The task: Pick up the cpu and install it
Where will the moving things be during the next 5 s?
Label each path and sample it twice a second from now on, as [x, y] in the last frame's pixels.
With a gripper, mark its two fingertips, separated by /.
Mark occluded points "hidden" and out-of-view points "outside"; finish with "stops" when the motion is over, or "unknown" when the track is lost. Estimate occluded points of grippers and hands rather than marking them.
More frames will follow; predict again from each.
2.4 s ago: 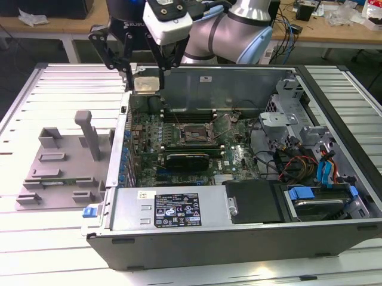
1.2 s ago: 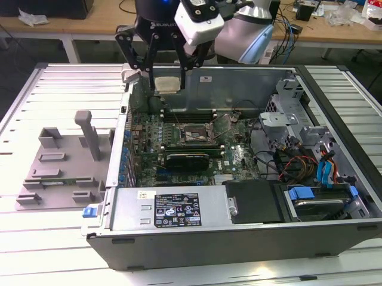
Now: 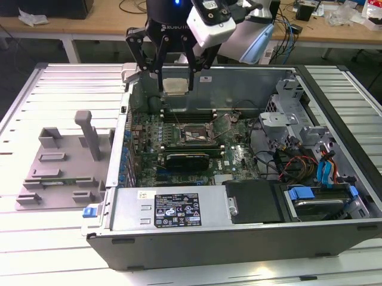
square silver CPU: [175, 87] [175, 92] [182, 94] [189, 96] [194, 97] [196, 100] [197, 104] stops
gripper: [188, 91]/[164, 92] [188, 96]/[164, 97] [192, 98]/[169, 99] [200, 99]/[177, 100] [204, 101]/[182, 102] [206, 103]/[184, 104] [206, 106]/[185, 107] stops

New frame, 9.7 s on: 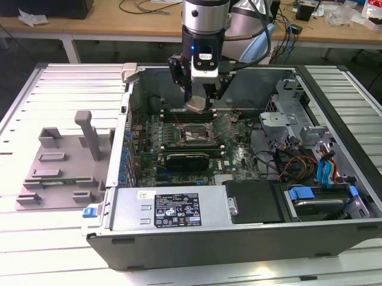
square silver CPU: [196, 104] [196, 105] [196, 105] [195, 105] [195, 105] [195, 106] [195, 107] [195, 109] [194, 112] [194, 114] [194, 116]
gripper: [206, 110]/[189, 103] [206, 110]/[190, 103] [205, 112]/[191, 102] [204, 113]/[192, 102] [203, 113]/[194, 102] [202, 114]/[194, 102] [201, 115]/[195, 102] [200, 118]/[195, 106] [200, 119]/[195, 106] [199, 122]/[196, 110] [199, 124]/[196, 111]

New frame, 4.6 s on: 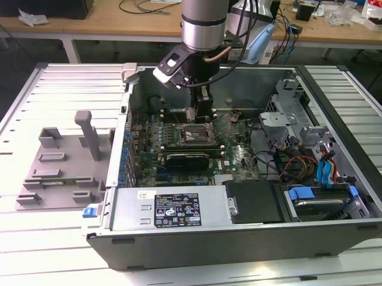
square silver CPU: [194, 114] [194, 117] [195, 119] [195, 120] [196, 122] [196, 124] [196, 125] [196, 126] [195, 126] stops
gripper: [199, 123]/[196, 110] [199, 125]/[196, 112] [200, 127]/[197, 114] [200, 128]/[197, 116] [200, 130]/[197, 118] [200, 132]/[197, 120] [200, 133]/[197, 120] [200, 134]/[197, 121] [199, 134]/[197, 122] [199, 135]/[196, 123] [198, 138]/[196, 125]

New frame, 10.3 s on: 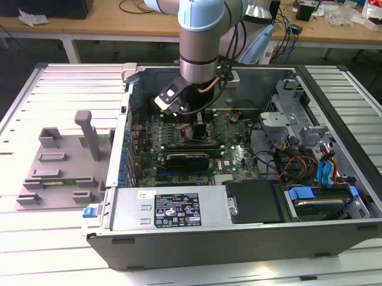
gripper: [196, 141]/[194, 128] [197, 141]/[195, 128] [197, 141]/[195, 128] [197, 141]/[195, 127] [197, 141]/[195, 127] [197, 140]/[195, 126] [197, 141]/[194, 125] [197, 139]/[195, 123] [197, 137]/[195, 127] [196, 132]/[196, 132] [196, 132]/[196, 132]

